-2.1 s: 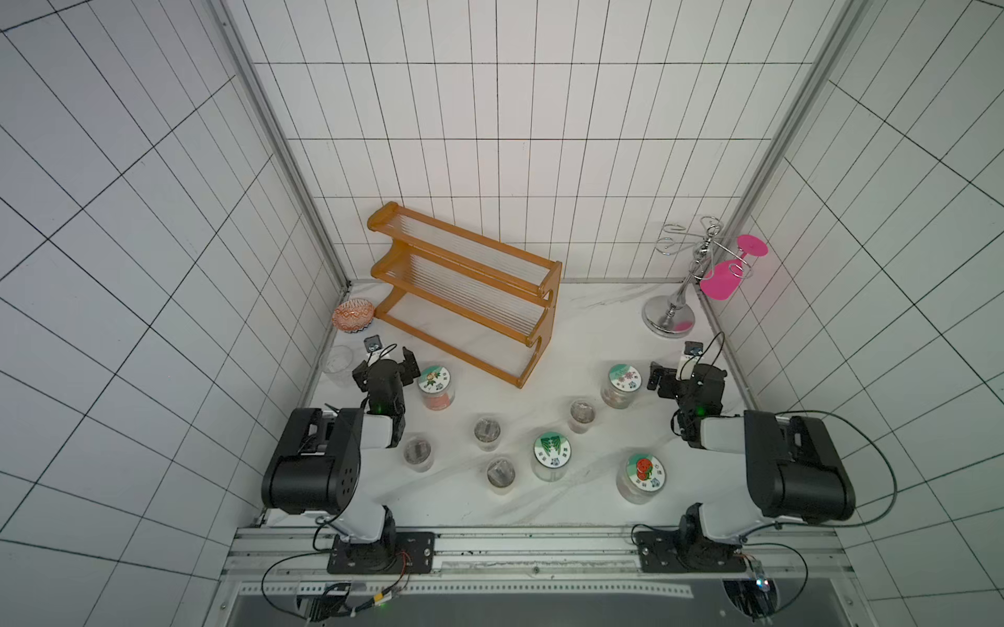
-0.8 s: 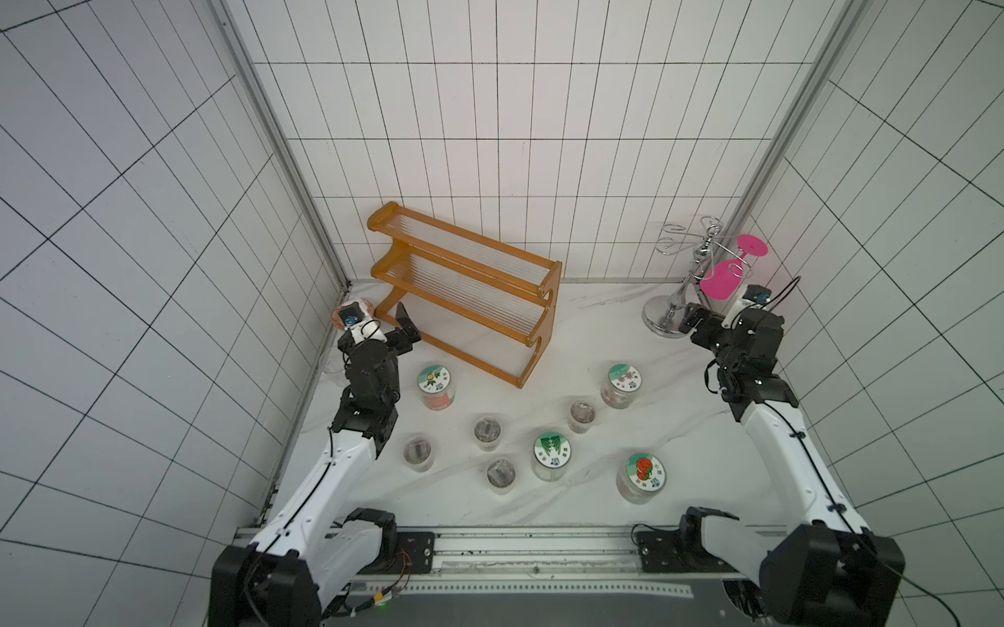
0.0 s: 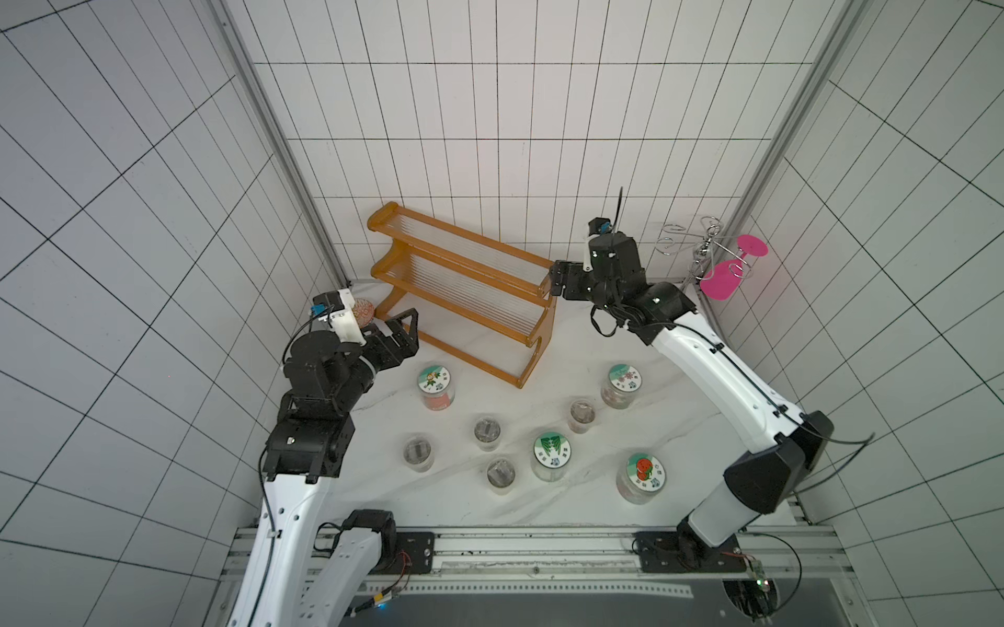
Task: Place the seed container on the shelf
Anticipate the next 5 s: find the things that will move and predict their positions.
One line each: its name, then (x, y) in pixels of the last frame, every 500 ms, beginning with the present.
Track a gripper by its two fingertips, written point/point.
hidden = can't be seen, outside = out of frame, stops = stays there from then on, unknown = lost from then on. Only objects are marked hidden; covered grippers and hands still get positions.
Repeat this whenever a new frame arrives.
wooden three-tier shelf: (467, 292) (470, 292) (473, 293) (491, 301) (507, 305) (513, 307) stops
robot's left gripper: (377, 326)/(414, 312) (382, 330)/(418, 317) (383, 330)/(420, 317) (386, 330)/(422, 318) (394, 330)/(430, 320) (401, 330)/(436, 323) (405, 330)/(440, 325) (407, 330)/(441, 326) (406, 337)/(441, 333) (408, 341)/(442, 338) (409, 345)/(444, 341)
robot's right gripper: (552, 269)/(590, 271) (533, 277)/(567, 275) (544, 275)/(563, 274) (584, 276)/(596, 277) (605, 276)/(615, 276) (618, 273)/(626, 273) (617, 271)/(625, 271) (609, 281)/(640, 280) (597, 337)/(630, 334) (565, 389)/(599, 388) (562, 406)/(600, 409)

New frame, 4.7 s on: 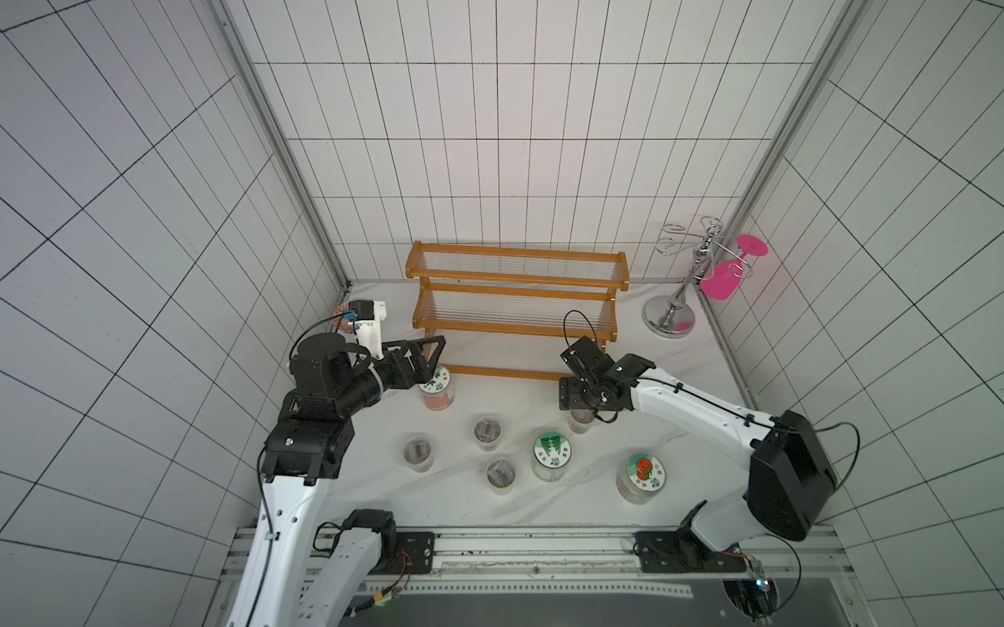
small clear container of red seeds: (580, 417) (580, 417) (583, 408) (586, 384) (579, 363) (555, 378) (543, 390) (540, 391) (536, 393) (525, 383) (485, 315)
robot's left gripper: (408, 343)/(443, 340) (410, 345)/(444, 342) (412, 346)/(446, 343) (458, 355)/(492, 370) (509, 377)/(533, 413) (526, 377)/(545, 419) (534, 371)/(551, 416) (539, 376)/(551, 410) (540, 381)/(549, 408) (533, 372)/(543, 394) (480, 315)/(500, 324)
robot's right gripper: (563, 397)/(600, 398) (561, 411)/(599, 414) (567, 414)/(595, 417) (571, 369)/(602, 368) (572, 356)/(603, 348) (547, 377)/(575, 362) (534, 391)/(561, 374) (530, 395)/(557, 378) (529, 396)/(555, 379) (528, 367)/(566, 345) (594, 358)/(637, 352)

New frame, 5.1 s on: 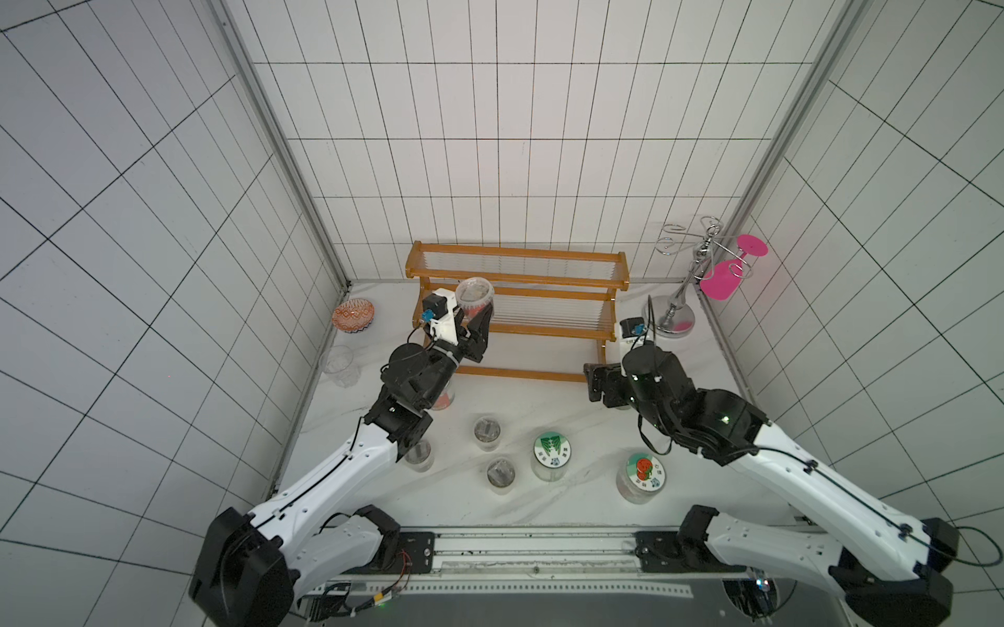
small clear container of red seeds: (474, 299) (445, 271) (437, 257) (432, 253) stops
robot's left gripper: (468, 300)/(490, 306) (432, 269)/(451, 269) (429, 261)/(449, 260) (420, 255)/(441, 254) (416, 254)/(448, 253) (411, 259)/(447, 258) (395, 279)/(433, 273) (440, 347)/(476, 341) (465, 429)/(502, 427) (466, 438)/(504, 437) (465, 438)/(500, 438)
robot's right gripper: (585, 367)/(627, 361) (560, 380)/(595, 374) stops

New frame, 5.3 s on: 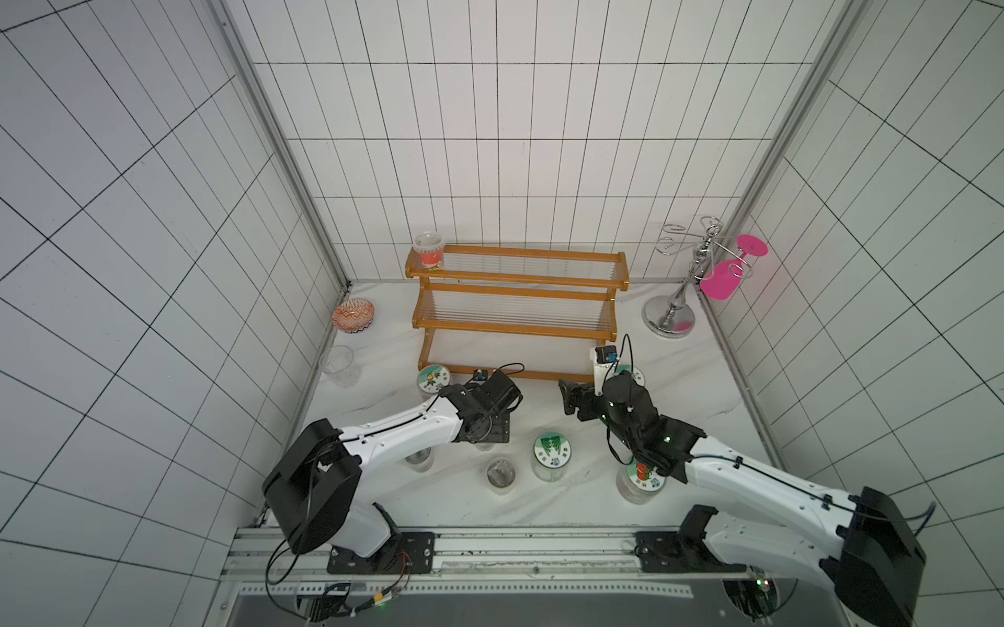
small clear container of purple seeds: (488, 434) (490, 423) (491, 412) (494, 406) (499, 406) (504, 406) (508, 404) (510, 400) (515, 377) (512, 315) (500, 271)
robot's left gripper: (466, 430)/(500, 430) (467, 430)/(496, 432) (475, 403)/(504, 410) (480, 395)/(508, 408) (485, 395)/(512, 410) (487, 396)/(514, 411) (491, 394)/(517, 409) (488, 370)/(527, 392) (455, 349)/(498, 370) (436, 387)/(478, 402) (433, 394)/(474, 407)
robot's right gripper: (561, 381)/(596, 375) (555, 384)/(589, 376) (523, 416)/(543, 388) (510, 422)/(521, 383) (501, 440)/(506, 399) (498, 432)/(503, 397) (500, 422)/(504, 398) (504, 416)/(509, 392) (512, 397)/(521, 375) (506, 325)/(522, 308) (494, 268)/(513, 256)

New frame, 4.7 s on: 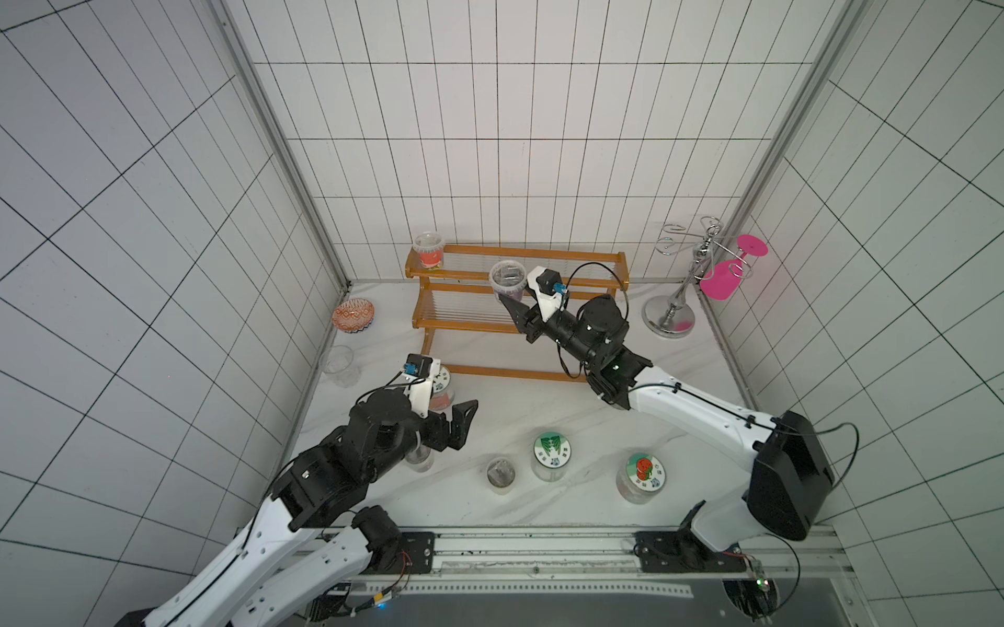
small clear container of purple seeds: (508, 282) (495, 264) (487, 255) stops
robot's left gripper: (435, 391)/(476, 404) (433, 395)/(474, 408) (433, 395)/(474, 408) (433, 394)/(474, 407) (434, 394)/(474, 407) (435, 396)/(475, 408) (435, 396)/(476, 409) (442, 399)/(482, 409) (460, 423)/(498, 431) (480, 462)/(521, 476) (478, 475)/(519, 488)
robot's right gripper: (502, 293)/(520, 278) (488, 264)/(506, 253) (479, 262)/(497, 252) (475, 258)/(493, 248) (474, 258)/(500, 244) (476, 258)/(504, 244) (483, 264)/(512, 248) (519, 291)/(550, 273) (550, 350)/(580, 329) (566, 392)/(593, 368) (567, 394)/(594, 369)

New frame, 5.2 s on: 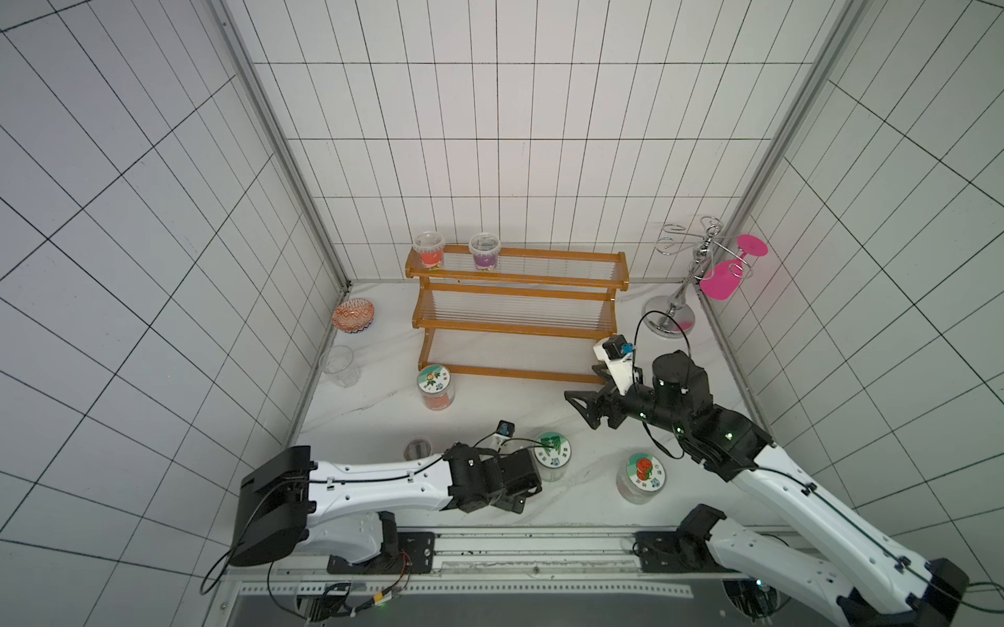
small clear container of orange seeds: hidden hidden hidden hidden (507, 437) (510, 437) (511, 436) (514, 423) (526, 373) (538, 300) (543, 254)
robot's left gripper: (479, 476)/(519, 489) (480, 472)/(517, 484) (483, 472)/(512, 481) (486, 434)/(515, 451) (495, 427)/(517, 456) (500, 430)/(520, 460) (501, 429)/(521, 458) (482, 394)/(517, 433) (426, 382)/(472, 405) (417, 395)/(463, 412) (417, 398)/(463, 414)
robot's right gripper: (565, 395)/(592, 370) (564, 397)/(591, 372) (564, 402)/(589, 376) (558, 424)/(573, 388) (530, 460)/(532, 415) (518, 474)/(514, 428) (515, 464)/(513, 434) (514, 453)/(514, 423) (525, 392)/(536, 369) (532, 307)/(550, 293) (536, 265)/(555, 256)

